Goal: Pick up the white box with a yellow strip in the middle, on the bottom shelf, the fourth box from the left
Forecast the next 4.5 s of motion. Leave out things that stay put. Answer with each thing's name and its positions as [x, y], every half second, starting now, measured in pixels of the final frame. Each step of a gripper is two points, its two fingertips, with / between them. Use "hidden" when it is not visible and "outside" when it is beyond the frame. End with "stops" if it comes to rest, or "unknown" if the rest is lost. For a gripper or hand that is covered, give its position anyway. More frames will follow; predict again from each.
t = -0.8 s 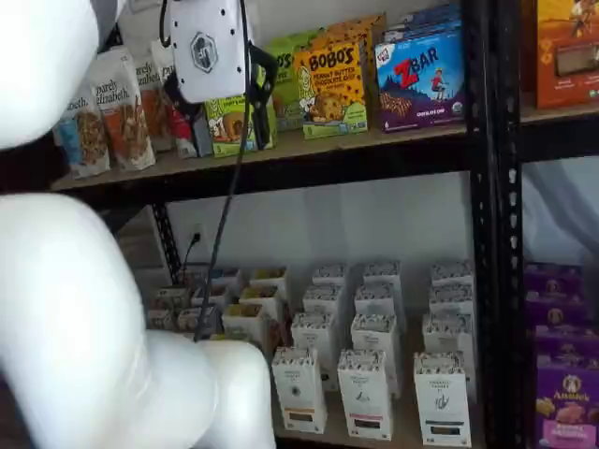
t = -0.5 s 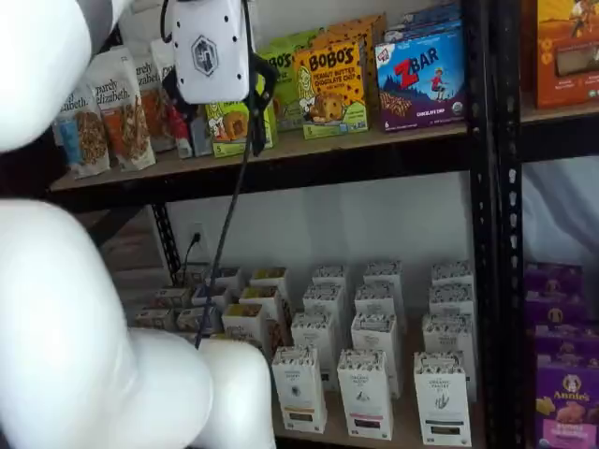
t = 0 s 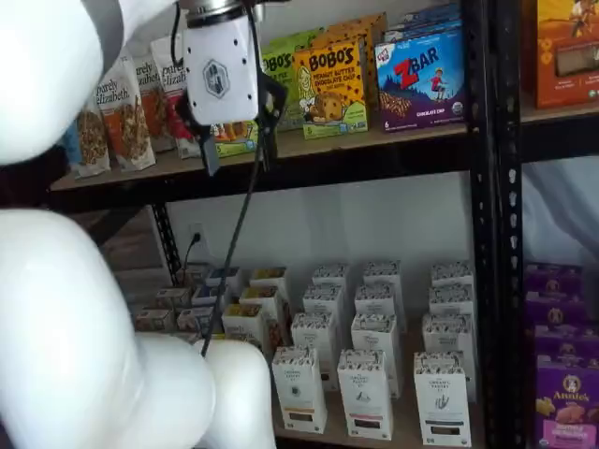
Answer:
gripper: [216, 164]/[270, 161] [232, 195]/[283, 191] [240, 224]/[288, 221] [249, 253]/[292, 249] [258, 276]/[299, 274] [273, 300]/[312, 296] [275, 325]/[311, 323] [276, 336]/[310, 336] [277, 344]/[310, 344] [275, 346]/[307, 347]

